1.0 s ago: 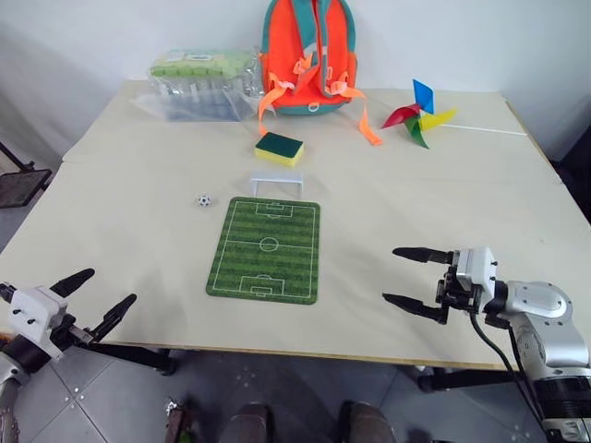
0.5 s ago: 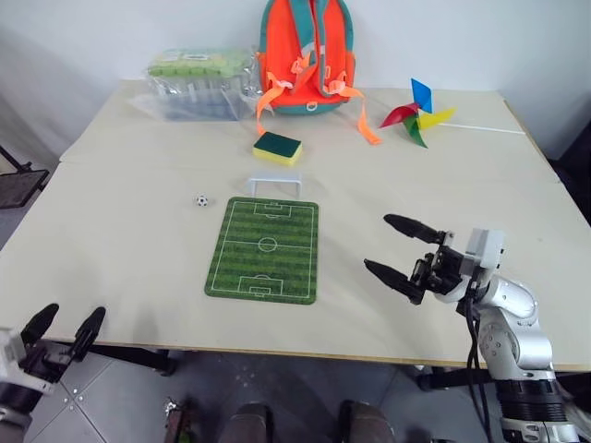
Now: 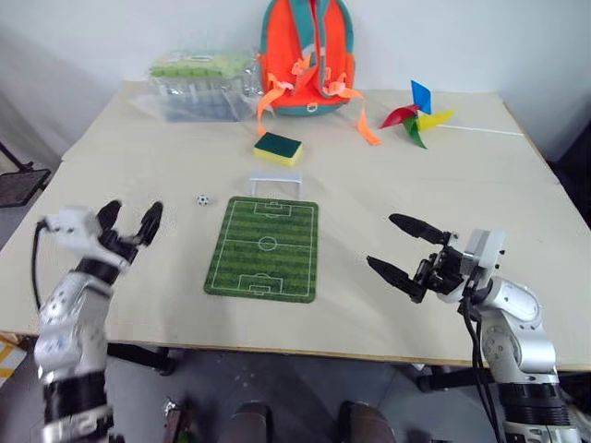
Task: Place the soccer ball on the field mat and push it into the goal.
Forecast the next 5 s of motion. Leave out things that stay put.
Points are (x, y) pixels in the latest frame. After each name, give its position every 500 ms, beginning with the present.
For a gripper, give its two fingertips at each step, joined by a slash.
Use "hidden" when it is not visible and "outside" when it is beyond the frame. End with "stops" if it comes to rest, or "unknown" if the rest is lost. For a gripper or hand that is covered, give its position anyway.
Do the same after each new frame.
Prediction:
small soccer ball: (204, 200) (194, 202) (210, 225) (236, 262) (256, 290) (256, 287) (257, 287) (257, 287) (257, 287) (257, 287) hidden
left gripper: (118, 201)/(160, 203) (165, 193)/(201, 194) (202, 215)/(228, 219) (240, 254)/(251, 265) (269, 283)/(271, 299) (269, 276)/(272, 296) (270, 268)/(274, 301) (261, 269)/(266, 300) (255, 315)/(255, 322) (270, 280)/(272, 286) (253, 247)/(255, 252)
right gripper: (390, 217)/(367, 258) (390, 222)/(367, 261) (389, 236)/(371, 280) (388, 261)/(380, 312) (387, 281)/(387, 339) (386, 281)/(385, 339) (386, 281)/(384, 338) (386, 285)/(385, 341) (388, 288)/(386, 344) (387, 287)/(383, 343) (398, 260)/(383, 307)

